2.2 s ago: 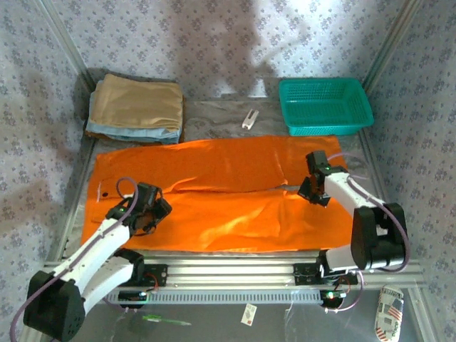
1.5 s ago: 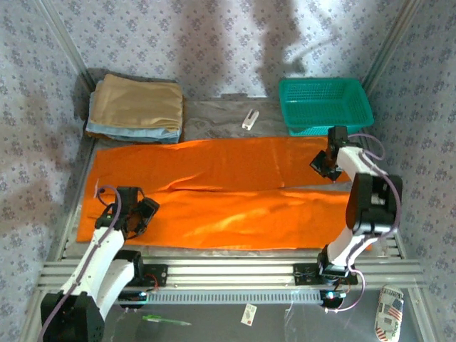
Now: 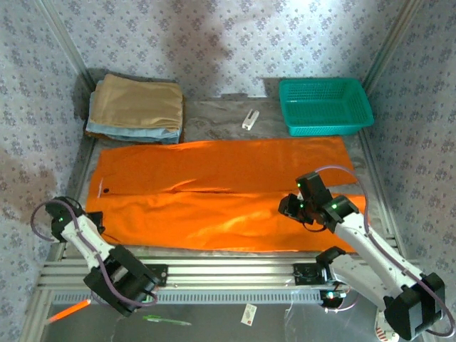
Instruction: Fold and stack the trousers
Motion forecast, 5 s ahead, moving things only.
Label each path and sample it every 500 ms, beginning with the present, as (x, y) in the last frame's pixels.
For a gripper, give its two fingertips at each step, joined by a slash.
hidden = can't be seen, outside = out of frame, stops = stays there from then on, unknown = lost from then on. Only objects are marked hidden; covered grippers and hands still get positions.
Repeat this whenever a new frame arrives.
orange trousers: (223, 194) (224, 194) (224, 194) (225, 194) (226, 193) (227, 193) (227, 193) (228, 192) (228, 190) (228, 185) (227, 178)
robot's left gripper: (98, 244)/(98, 223) (106, 243)/(104, 225) (104, 239)/(104, 235) (103, 232)/(103, 232) (102, 224)/(102, 224) (100, 219)/(100, 219) (100, 219)/(100, 219) (101, 218)/(101, 218) (101, 217)/(101, 217) (100, 210)/(100, 210) (96, 192)/(96, 192)
robot's right gripper: (281, 208)/(287, 211) (284, 215)/(291, 218) (289, 218)/(297, 223) (295, 216)/(302, 222) (283, 235)/(291, 245) (285, 240)/(291, 250) (283, 242)/(290, 253) (280, 243)/(287, 254) (285, 248)/(286, 250) (294, 232)/(294, 232) (303, 200)/(303, 200)

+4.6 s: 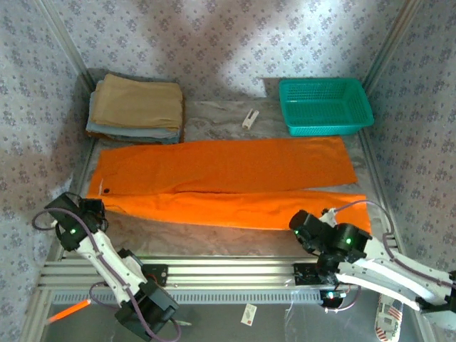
orange trousers: (228, 183) (227, 177) (227, 173) (224, 169) (223, 168) (223, 167) (223, 167) (222, 171) (219, 179) (216, 187) (216, 187)
robot's left gripper: (99, 207)/(99, 207) (95, 183)/(95, 183) (96, 155)/(96, 155) (100, 144)/(100, 144) (107, 142)/(107, 142) (105, 140)/(109, 133) (123, 156)/(132, 140) (140, 192)/(145, 182) (124, 202)/(129, 190) (158, 204)/(169, 194) (162, 208)/(173, 198)
robot's right gripper: (296, 226)/(296, 226) (301, 192)/(301, 192) (293, 159)/(293, 159) (285, 150)/(285, 150) (281, 149)/(281, 149) (283, 144)/(290, 146) (248, 160)/(252, 160) (231, 188)/(231, 188) (238, 191)/(248, 191) (335, 166)/(348, 176) (330, 178)/(343, 187)

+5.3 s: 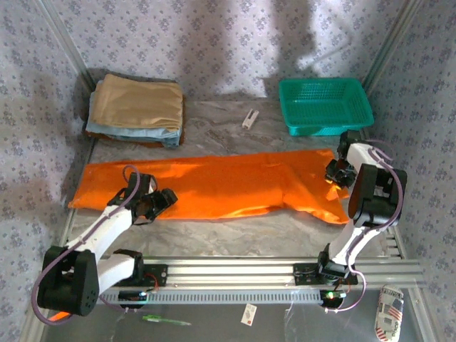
orange trousers: (216, 187) (214, 185) (216, 182) (213, 183) (212, 184) (211, 184) (211, 184) (211, 183) (209, 183) stops
robot's left gripper: (163, 209)/(174, 199) (163, 208)/(174, 199) (163, 205)/(174, 196) (162, 199)/(174, 190) (200, 162)/(214, 160) (227, 157)/(237, 164) (231, 158)/(236, 162) (232, 159)/(234, 161) (224, 154)/(229, 158) (226, 157)/(226, 157) (227, 147)/(228, 147)
robot's right gripper: (331, 182)/(336, 186) (332, 166)/(332, 166) (337, 134)/(338, 134) (336, 144)/(345, 148) (329, 162)/(341, 169) (321, 182)/(332, 190) (321, 180)/(332, 188) (321, 181)/(332, 190) (321, 183)/(332, 191) (323, 184)/(333, 192) (333, 186)/(342, 197)

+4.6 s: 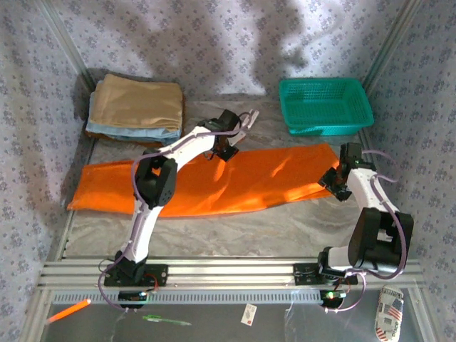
orange trousers: (207, 182) (207, 181) (207, 179) (207, 179) (207, 178) (209, 177) (211, 176) (213, 176) (215, 176) (214, 179) (213, 185)
robot's left gripper: (226, 155)/(226, 155) (227, 146)/(227, 146) (224, 145)/(224, 145) (223, 147)/(223, 147) (223, 147)/(223, 147) (224, 143)/(224, 143) (229, 138)/(229, 138) (207, 146)/(224, 154) (173, 193)/(192, 191) (165, 198)/(181, 190) (164, 195)/(182, 187)
robot's right gripper: (323, 185)/(334, 193) (336, 186)/(344, 197) (342, 177)/(347, 185) (338, 170)/(342, 176) (337, 171)/(339, 174) (346, 166)/(346, 166) (353, 176)/(353, 176) (349, 173)/(354, 181) (325, 174)/(326, 174) (338, 185)/(338, 185) (322, 166)/(322, 166)

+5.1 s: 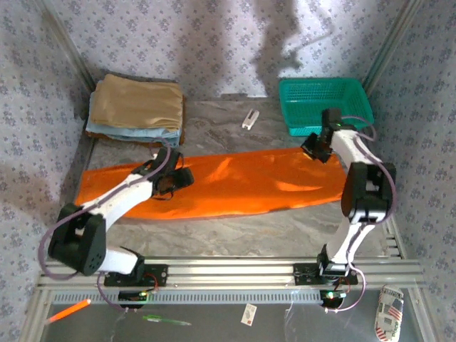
orange trousers: (212, 186) (213, 190) (216, 199) stops
robot's left gripper: (171, 186)/(188, 179) (177, 193)/(191, 187) (168, 207)/(183, 200) (166, 207)/(182, 199) (165, 207)/(181, 199) stops
robot's right gripper: (308, 155)/(308, 155) (309, 181)/(309, 181) (332, 175)/(339, 183) (340, 160)/(349, 168) (340, 173)/(341, 174) (336, 162)/(344, 167) (337, 168)/(339, 170) (339, 168)/(339, 168) (336, 171)/(343, 175) (339, 173)/(339, 173) (343, 165)/(343, 166)

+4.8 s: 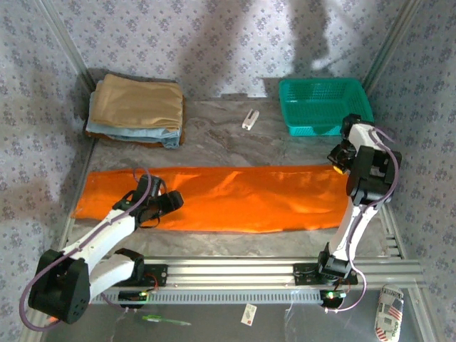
orange trousers: (216, 199) (216, 199) (216, 198) (214, 198) (208, 197) (191, 195) (179, 199) (176, 199) stops
robot's left gripper: (163, 208)/(179, 200) (163, 208)/(179, 200) (164, 207)/(180, 199) (164, 202)/(180, 194) (163, 195)/(178, 187) (155, 187)/(171, 177) (151, 188)/(166, 177) (150, 189)/(165, 178) (147, 188)/(161, 176) (194, 190)/(198, 189) (191, 215)/(191, 215)
robot's right gripper: (340, 171)/(340, 171) (341, 165)/(354, 175) (346, 194)/(363, 209) (344, 195)/(347, 197) (336, 178)/(337, 179) (277, 164)/(279, 164) (221, 167)/(223, 168) (195, 179)/(197, 180) (183, 182)/(200, 185) (254, 184)/(269, 189) (253, 201)/(267, 205)

